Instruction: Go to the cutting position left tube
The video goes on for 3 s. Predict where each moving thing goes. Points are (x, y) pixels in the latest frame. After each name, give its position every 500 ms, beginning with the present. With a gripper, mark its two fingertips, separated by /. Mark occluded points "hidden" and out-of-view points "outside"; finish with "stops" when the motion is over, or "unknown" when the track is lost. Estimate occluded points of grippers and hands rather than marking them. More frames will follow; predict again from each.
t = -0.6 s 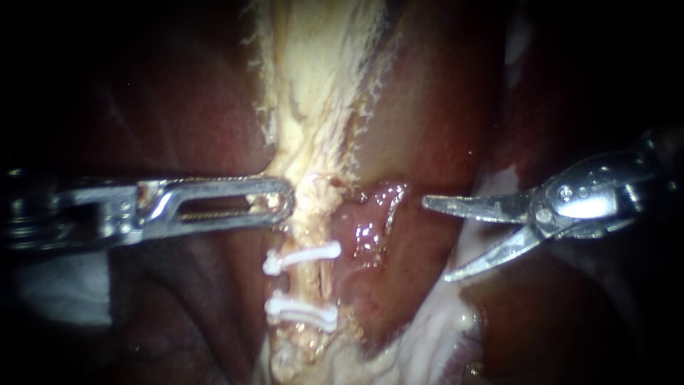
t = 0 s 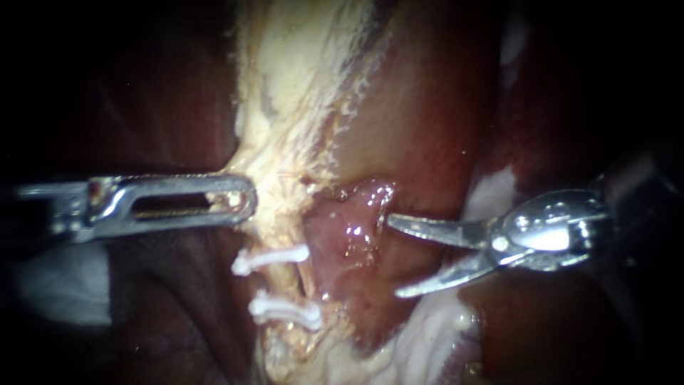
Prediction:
white surgical clip: (270, 259) (265, 261) (259, 264) (254, 267) stops
white surgical clip: (285, 310) (281, 312) (276, 314) (272, 316) (269, 321) stops
left gripper: (255, 197)/(253, 202) (250, 200)/(248, 205) (245, 203)/(243, 208) stops
right gripper: (388, 219)/(397, 293) (345, 239)/(353, 308) (302, 258)/(310, 322) (262, 276)/(269, 336) (238, 285)/(243, 345) (210, 290)/(223, 348) (199, 283)/(208, 338)

